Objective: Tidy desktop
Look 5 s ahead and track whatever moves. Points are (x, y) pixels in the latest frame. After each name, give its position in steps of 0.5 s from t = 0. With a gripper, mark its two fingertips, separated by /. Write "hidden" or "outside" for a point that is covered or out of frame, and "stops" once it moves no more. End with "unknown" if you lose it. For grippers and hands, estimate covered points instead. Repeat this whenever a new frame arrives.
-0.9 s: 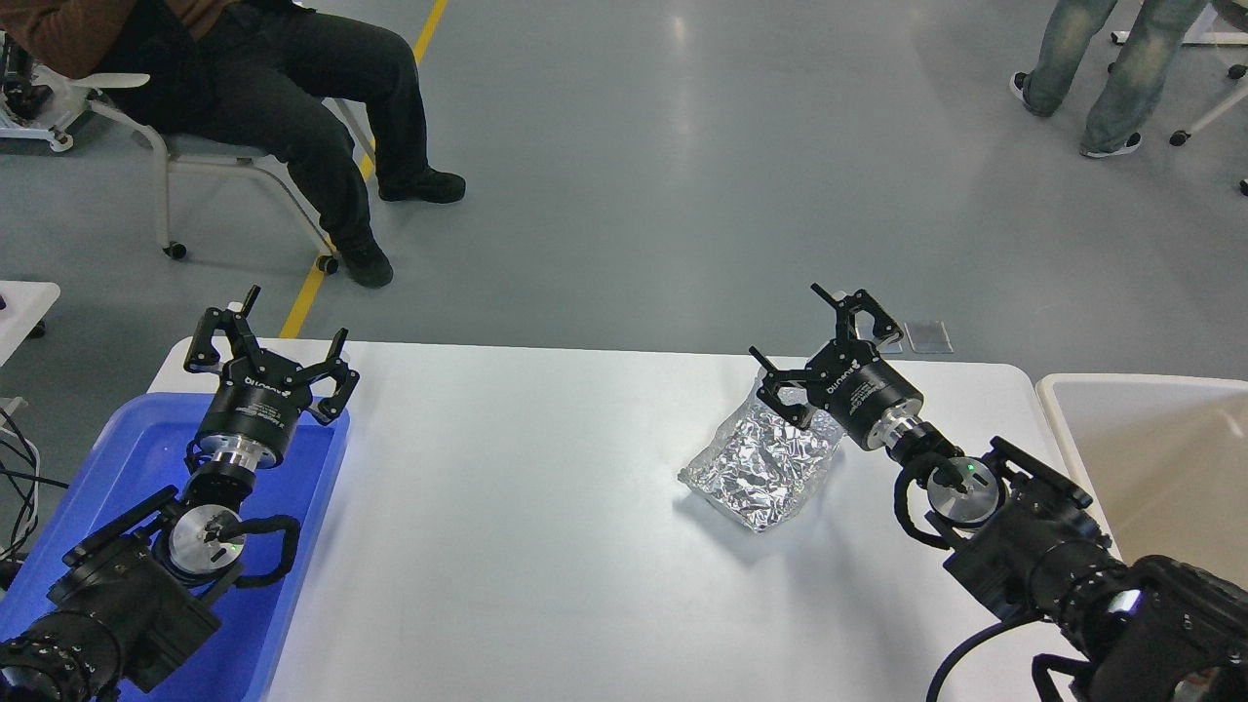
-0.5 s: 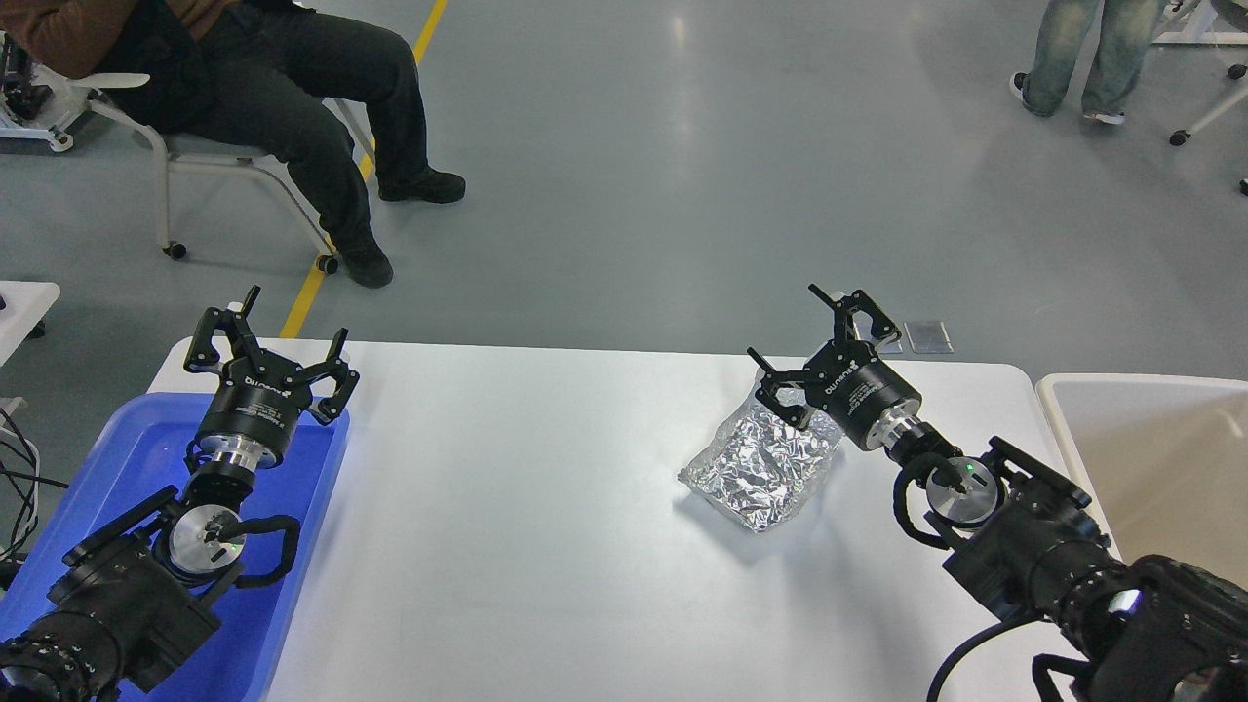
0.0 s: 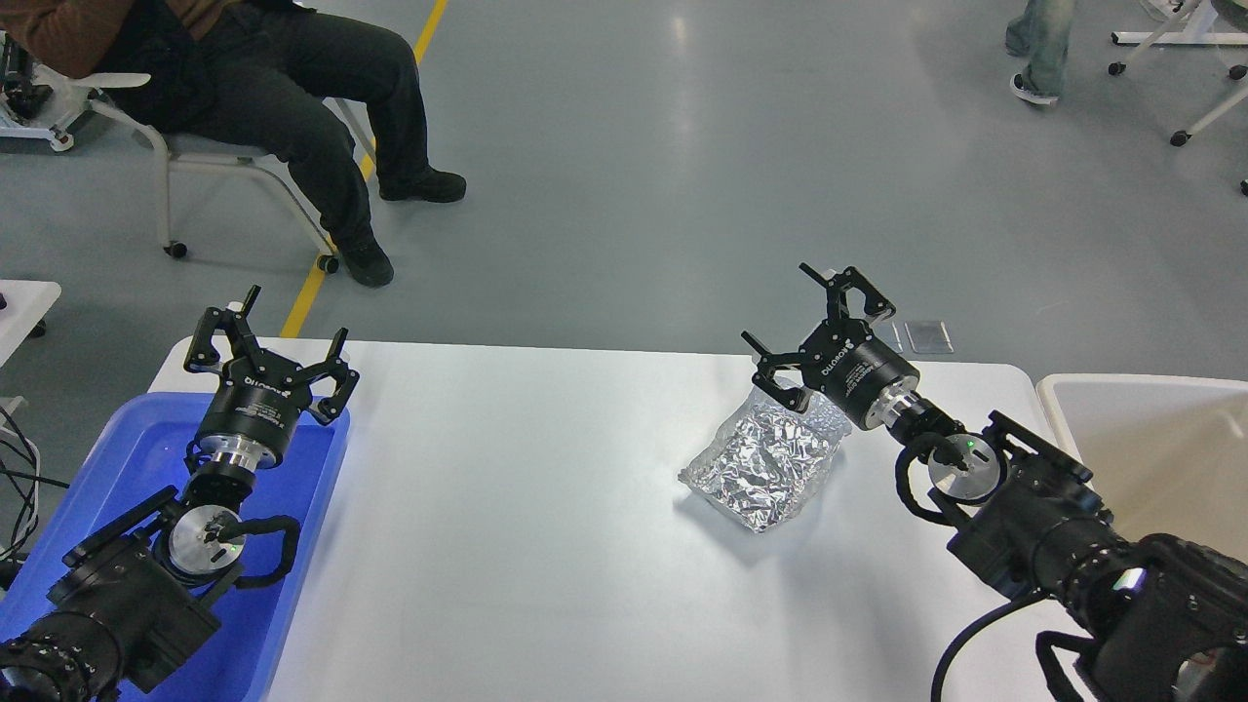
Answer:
robot's right gripper: (808, 267)/(753, 326) (844, 229)/(803, 301) (827, 281)/(824, 355) (826, 336)/(857, 392) (831, 379)/(879, 415) (802, 407)/(852, 437) (794, 417)/(844, 438) (784, 425)/(837, 444) (779, 437)/(813, 449) (798, 451)/(798, 451) (797, 454)/(797, 454)

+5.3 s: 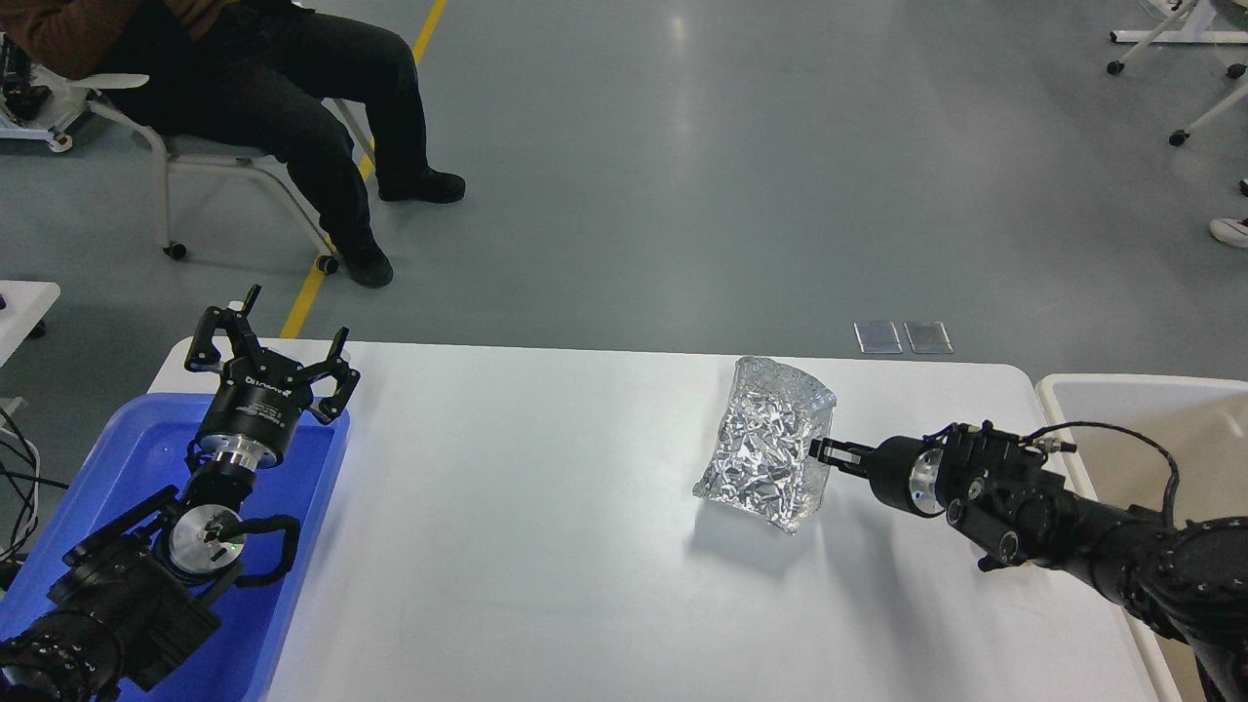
crumpled aluminum foil tray: (766, 443) (820, 376) (900, 339) (1022, 371) (1152, 441) (1172, 464) (1193, 486) hidden hidden hidden hidden
robot's right gripper: (805, 435)/(805, 435) (853, 364)/(853, 364) (926, 317)/(926, 317) (1073, 358)/(1073, 358) (1217, 435)/(1217, 435) (1240, 452)/(1240, 452) (1218, 455)/outside (1238, 438)/outside outside (1209, 247)/(1160, 318) (1010, 231)/(942, 283)

